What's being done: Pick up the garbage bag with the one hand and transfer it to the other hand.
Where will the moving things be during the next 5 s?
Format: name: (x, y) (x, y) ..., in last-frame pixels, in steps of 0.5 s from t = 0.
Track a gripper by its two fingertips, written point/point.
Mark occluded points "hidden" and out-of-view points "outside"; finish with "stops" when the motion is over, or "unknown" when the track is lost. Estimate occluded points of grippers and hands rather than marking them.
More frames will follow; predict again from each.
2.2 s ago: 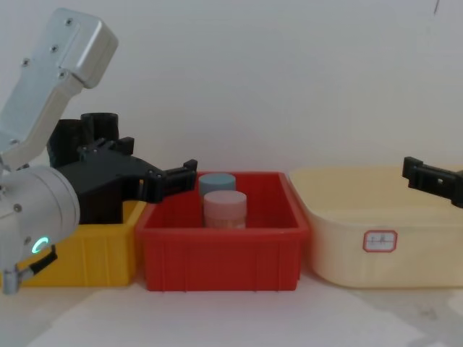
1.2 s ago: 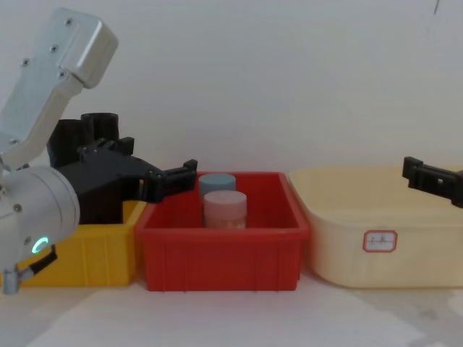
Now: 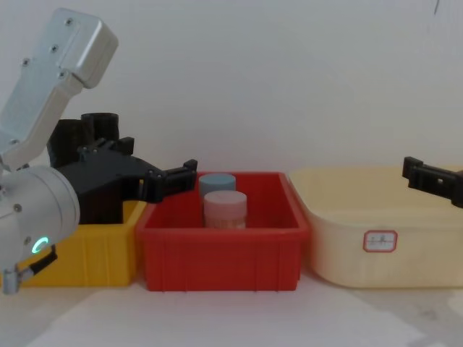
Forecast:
robot's left gripper: (132, 146)/(192, 171) (132, 146)/(192, 171) (135, 134)/(195, 158) (109, 99)/(174, 116) (5, 94)/(74, 111) outside/(29, 123) outside/(31, 162) (0, 174)/(59, 188) (18, 176)/(75, 188) (27, 172)/(83, 182) (34, 171)/(87, 181)

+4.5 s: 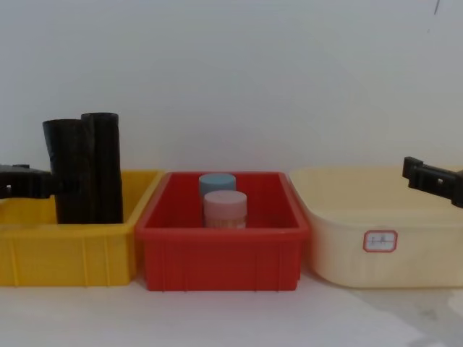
black garbage bag roll: (74, 187) (74, 187) (74, 187) (74, 187) (74, 187) (75, 187) (78, 186) (81, 185) (82, 185) stops
robot's left gripper: (27, 172)/(83, 182) (34, 171)/(87, 181) (45, 172)/(96, 184) (43, 176)/(95, 188) (43, 178)/(94, 188) (63, 178)/(111, 187) (71, 179)/(118, 188) stops
robot's right gripper: (407, 167)/outside (407, 167)/outside (407, 167)/outside (407, 167)/outside (407, 167)/outside (407, 167)/outside (407, 167)/outside (388, 169)/(451, 155) (323, 163)/(376, 140) (242, 140)/(286, 115) (203, 149)/(243, 128)

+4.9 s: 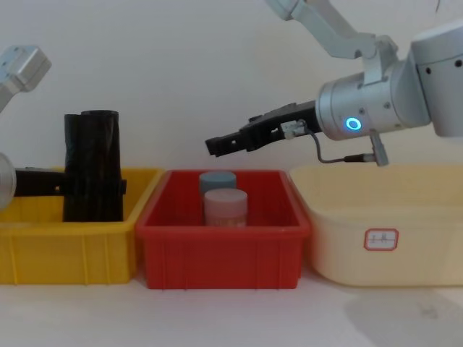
robot's left gripper: (74, 179)/(121, 188) (74, 179)/(121, 188) (74, 179)/(121, 188) (74, 179)/(121, 188) (74, 179)/(121, 188) (74, 179)/(121, 188) (74, 179)/(121, 188) (74, 179)/(121, 188) (83, 181)/(113, 187) (87, 182)/(108, 186) (88, 181)/(107, 185)
robot's right gripper: (209, 146)/(250, 124) (191, 160)/(231, 144) (196, 176)/(235, 158) (201, 201)/(239, 177) (203, 214)/(240, 190) (202, 219)/(238, 196) (207, 217)/(232, 202) stops

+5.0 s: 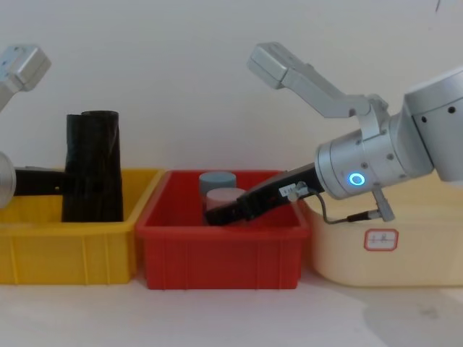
black garbage bag roll: (85, 183) (87, 115) (89, 46) (104, 17) (119, 18) (126, 9) (132, 30) (143, 67) (144, 75) (146, 69) (154, 71)
pink-lidded toothpick jar: (226, 226) (241, 171) (255, 116) (302, 86) (360, 84) (420, 104) (462, 153) hidden hidden hidden hidden
robot's left gripper: (88, 181)/(107, 185) (89, 131)/(108, 136) (97, 41)/(117, 46) (116, 8)/(134, 11) (131, 13)/(148, 15) outside (143, 24)/(159, 24) (153, 68)/(168, 68) (155, 81)/(170, 82) (156, 70)/(171, 70) (162, 65)/(177, 65)
robot's right gripper: (207, 218)/(232, 202) (206, 183)/(232, 167) (227, 109)/(256, 93) (280, 74)/(313, 57) (335, 76)/(370, 57) (395, 97)/(432, 77) (450, 144)/outside outside outside outside (442, 161)/outside

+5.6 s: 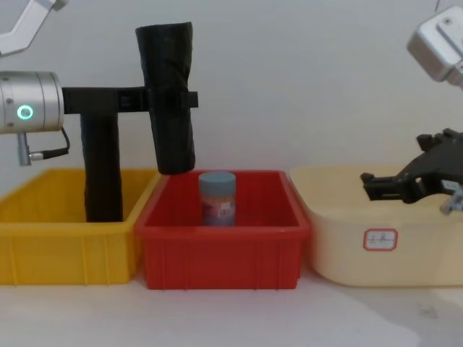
black garbage bag roll: (169, 98) (174, 102) (179, 99) (191, 98) (207, 100) (224, 101) (232, 102) (241, 103) (245, 103) stops
robot's left gripper: (182, 100)/(195, 100) (186, 110)/(199, 109) (193, 102)/(205, 102) (196, 100)/(208, 100) (214, 102)/(226, 101) (237, 105)/(248, 105) (251, 105)/(262, 105) (254, 107)/(266, 108) (258, 107)/(269, 108) stops
robot's right gripper: (368, 181)/(419, 144) (356, 180)/(407, 141) (345, 157)/(396, 119) (332, 142)/(383, 107) (309, 115)/(361, 90) (271, 60)/(322, 55) outside/(283, 10) outside (225, 17)/(277, 14) (221, 32)/(271, 30) (221, 40)/(270, 38)

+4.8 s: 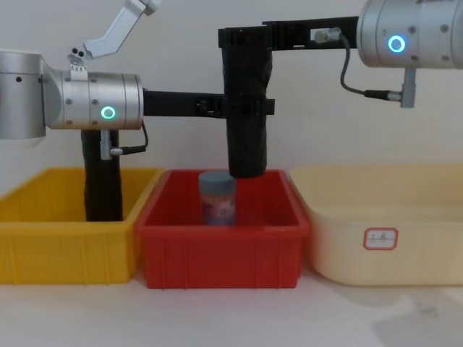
robot's right gripper: (221, 37)/(270, 35) (218, 46)/(266, 44) (208, 57)/(256, 53) (201, 61)/(249, 56) (194, 62)/(242, 55) (192, 62)/(239, 55) (199, 61)/(230, 56) stops

